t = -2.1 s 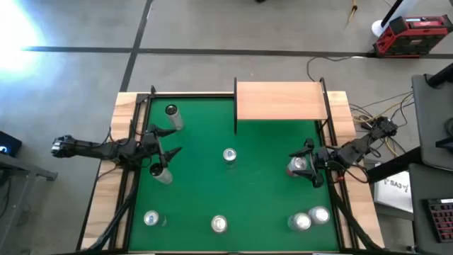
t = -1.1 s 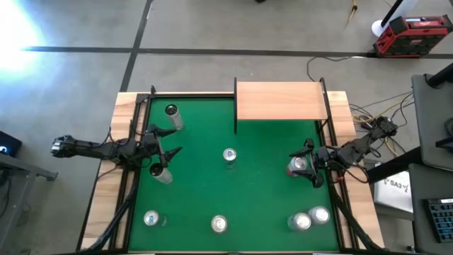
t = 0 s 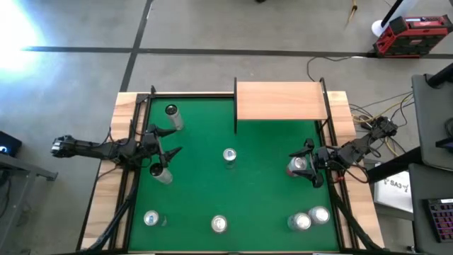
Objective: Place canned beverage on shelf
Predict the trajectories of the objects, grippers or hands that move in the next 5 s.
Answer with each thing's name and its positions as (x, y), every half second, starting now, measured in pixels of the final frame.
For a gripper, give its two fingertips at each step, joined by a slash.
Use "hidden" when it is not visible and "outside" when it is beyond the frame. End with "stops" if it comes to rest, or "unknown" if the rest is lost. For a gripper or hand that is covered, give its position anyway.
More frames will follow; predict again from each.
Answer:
robot's left gripper: (177, 131)/(183, 147) (177, 131)/(183, 147) (177, 131)/(183, 147) (177, 131)/(183, 147) (177, 130)/(183, 147) (177, 130)/(182, 146) (173, 125)/(178, 141) (166, 117)/(172, 130) (158, 106)/(169, 114) (153, 107)/(169, 108) (156, 106)/(173, 101)

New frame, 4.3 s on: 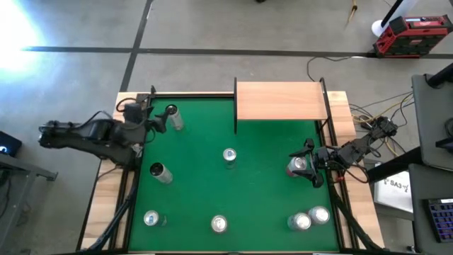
tall silver can with black lid: (174, 117) (174, 117) (174, 117) (174, 117) (174, 117) (174, 117) (178, 119) (189, 123) (201, 134) (208, 142) (211, 146)
robot's left gripper: (155, 107)/(169, 110) (154, 106)/(171, 102) (161, 110)/(177, 104) (164, 114)/(181, 110) (164, 116)/(181, 112) (168, 115)/(180, 112) (171, 116)/(181, 114) (182, 118)/(193, 117) (195, 129)/(206, 131) (203, 138)/(214, 141) (207, 146)/(218, 147)

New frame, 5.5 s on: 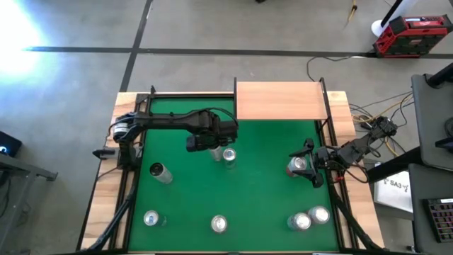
robot's left gripper: (209, 147)/(221, 145) (204, 149)/(215, 144) (204, 151)/(214, 142) (206, 157)/(212, 146) (207, 149)/(218, 141) (208, 152)/(219, 145) (206, 156)/(219, 150) (201, 148)/(219, 148) (201, 147)/(216, 148) (202, 148)/(214, 147) (203, 150)/(214, 144)

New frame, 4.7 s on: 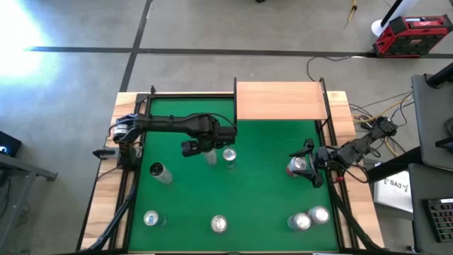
robot's left gripper: (203, 150)/(214, 147) (201, 152)/(209, 144) (203, 158)/(206, 148) (211, 157)/(211, 146) (212, 157)/(212, 146) (210, 156)/(213, 144) (209, 159)/(214, 142) (204, 155)/(220, 145) (203, 149)/(222, 149) stops

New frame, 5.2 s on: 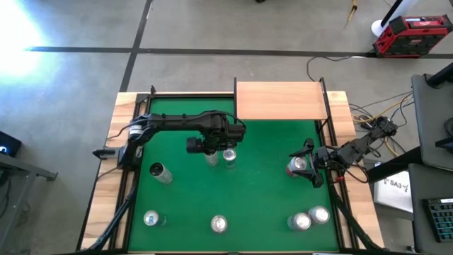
robot's left gripper: (204, 151)/(216, 150) (205, 153)/(214, 146) (207, 157)/(212, 147) (209, 158)/(214, 147) (209, 159)/(213, 148) (207, 158)/(214, 145) (208, 159)/(219, 144) (221, 162)/(230, 146) (225, 164)/(234, 148) (226, 163)/(232, 154) (226, 158)/(235, 153)

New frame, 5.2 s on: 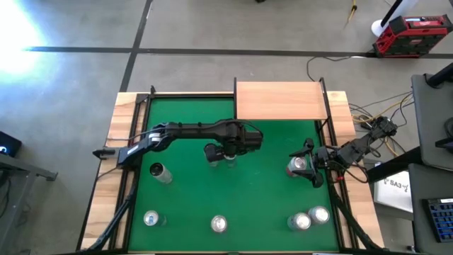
tall silver can with black lid: (161, 173) (161, 173) (161, 173) (161, 173) (161, 173) (161, 173) (161, 173) (161, 173) (164, 173) (167, 174) (171, 174)
robot's left gripper: (225, 157)/(236, 154) (225, 153)/(236, 155) (227, 151)/(236, 156) (226, 150)/(238, 158) (225, 148)/(239, 157) (214, 134)/(229, 141) (168, 158)/(185, 155) (150, 174)/(167, 169) (151, 174)/(167, 169) (154, 174)/(166, 169) (159, 174)/(170, 169)

